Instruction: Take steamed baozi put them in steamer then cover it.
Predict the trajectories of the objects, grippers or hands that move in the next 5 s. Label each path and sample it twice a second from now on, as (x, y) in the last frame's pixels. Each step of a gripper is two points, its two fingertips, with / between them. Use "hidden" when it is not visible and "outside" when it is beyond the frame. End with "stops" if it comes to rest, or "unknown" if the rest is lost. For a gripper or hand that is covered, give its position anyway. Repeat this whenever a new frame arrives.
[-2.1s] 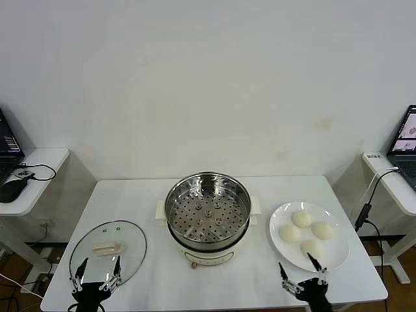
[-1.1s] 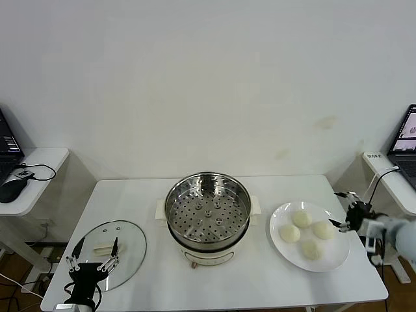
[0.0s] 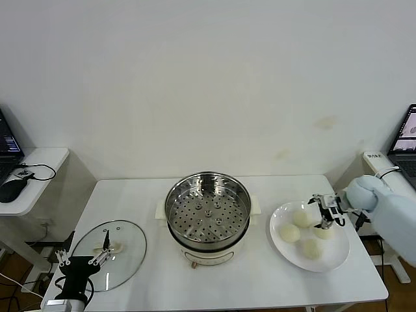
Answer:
white baozi: (302, 219) (302, 219) (302, 214) (300, 189) (259, 162) (219, 174) (206, 185) (204, 190) stops
robot's left gripper: (74, 229)/(108, 229) (73, 225)/(108, 225) (71, 223)/(107, 223) (73, 221)/(108, 221) (68, 219)/(104, 219) (64, 219)/(101, 219) (63, 220)/(100, 219) (63, 219)/(100, 219) (65, 217)/(102, 217) (70, 214)/(107, 215) (72, 214)/(108, 215)
robot's right gripper: (309, 205)/(314, 226) (304, 210)/(309, 228) (308, 207)/(312, 222) (295, 172)/(300, 187) (243, 151)/(250, 166) (208, 171)/(221, 183) (201, 181)/(215, 189) (196, 182)/(217, 191) (224, 157)/(241, 177) (288, 180)/(297, 205) (306, 211)/(313, 236)

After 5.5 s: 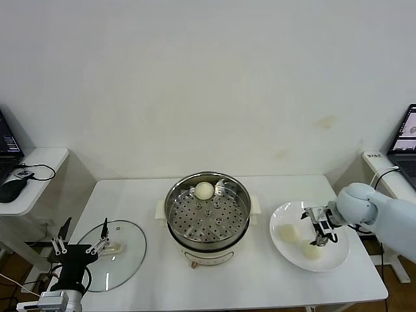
white baozi: (290, 233) (290, 233) (290, 233) (290, 227) (284, 212) (242, 194) (206, 182) (196, 194) (185, 206) stops
robot's right gripper: (305, 218)/(311, 242) (297, 219)/(302, 242) (291, 223)/(295, 243) (291, 222)/(294, 238) (290, 189)/(292, 206) (243, 164)/(245, 182) (201, 181)/(202, 198) (189, 197)/(189, 214) (191, 193)/(192, 216) (235, 179)/(241, 204) (298, 200)/(306, 226)

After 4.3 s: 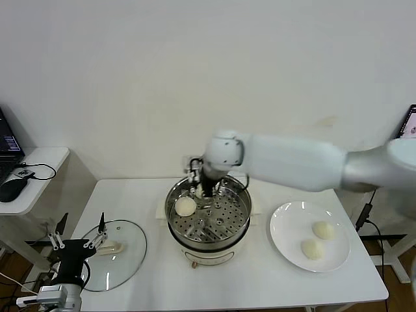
white baozi: (312, 249) (312, 249) (312, 249) (312, 249) (312, 249) (312, 248) (312, 239) (302, 204) (261, 178) (238, 196) (214, 215)
robot's left gripper: (68, 211)/(104, 212) (73, 211)/(109, 213) (73, 214)/(109, 216) (70, 217)/(106, 218) (64, 217)/(101, 219) (64, 217)/(101, 218) (64, 217)/(101, 218) (68, 214)/(105, 215) (64, 214)/(100, 215) (57, 212)/(95, 213) (55, 213)/(93, 213)
robot's right gripper: (211, 181)/(214, 205) (276, 188)/(284, 214) (315, 218)/(324, 245) (323, 234)/(331, 259) (317, 233)/(322, 258) (313, 239)/(317, 258) (315, 232)/(318, 249) (303, 186)/(305, 203) (245, 169)/(251, 188) (212, 193)/(224, 208) (199, 213)/(216, 224)

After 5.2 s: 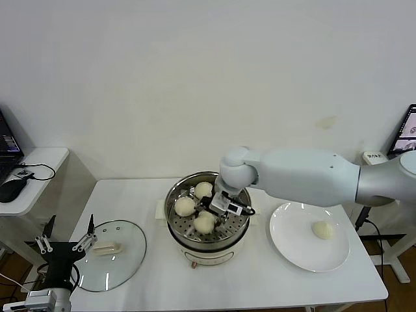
white baozi: (323, 230) (323, 230) (323, 230) (323, 230) (323, 230) (323, 230) (323, 230) (323, 229) (324, 228) (300, 207) (270, 181)
robot's left gripper: (54, 213)/(93, 213) (55, 214)/(93, 214) (57, 210)/(95, 211) (66, 208)/(103, 210) (68, 210)/(105, 212) (65, 211)/(102, 213) (62, 211)/(99, 213) (63, 212)/(100, 214) (63, 212)/(100, 214) (66, 210)/(103, 213) (69, 209)/(105, 211)
robot's right gripper: (198, 218)/(215, 228) (195, 218)/(218, 230) (221, 187)/(241, 205) (289, 181)/(299, 205) (330, 206)/(335, 231) (340, 217)/(343, 241) (330, 217)/(332, 240) (327, 220)/(329, 239) (327, 221)/(328, 236) (325, 198)/(325, 212) (278, 168)/(277, 184)

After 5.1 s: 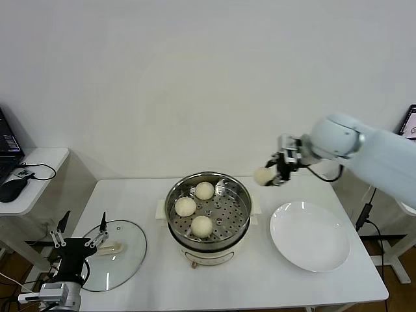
white baozi: (265, 175) (238, 191) (222, 204) (221, 208) stops
robot's left gripper: (69, 209)/(105, 211) (68, 211)/(104, 212) (68, 212)/(104, 213) (68, 212)/(103, 213) (66, 211)/(101, 213) (59, 212)/(93, 219) (72, 227)/(91, 242) (96, 238)/(102, 254) (106, 235)/(109, 252) (104, 223)/(107, 240) (103, 221)/(107, 237)
robot's right gripper: (266, 168)/(266, 185) (233, 181)/(232, 196) (227, 199)/(227, 215) (228, 194)/(228, 218) (238, 173)/(232, 198) (250, 145)/(232, 167) (342, 171)/(312, 177) (403, 209)/(367, 206) (410, 221)/(373, 217) (404, 227)/(368, 223) (400, 229)/(364, 225)

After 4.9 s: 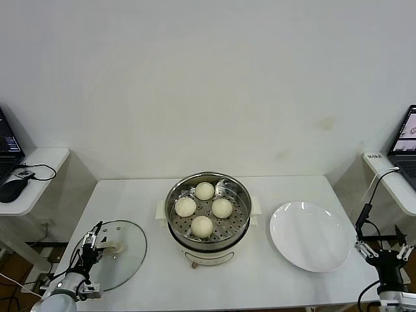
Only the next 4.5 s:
glass lid with cream handle: (108, 255) (108, 255) (98, 249) (95, 218) (134, 201) (171, 199) (199, 200) (203, 203) (207, 206) (209, 207)
robot's left gripper: (103, 221)/(107, 237) (105, 225)/(107, 234) (98, 224)/(99, 225) (85, 192)/(86, 194) (126, 171)/(127, 173) (177, 167)/(177, 169) (200, 171)/(200, 173) (210, 176)/(210, 178) stops
robot's right gripper: (400, 229)/(365, 225) (398, 229)/(363, 225) (391, 228)/(356, 226) (379, 230)/(345, 229) (362, 233)/(330, 233) (348, 235)/(317, 236) (337, 239)/(307, 240) (333, 241)/(304, 242) stops

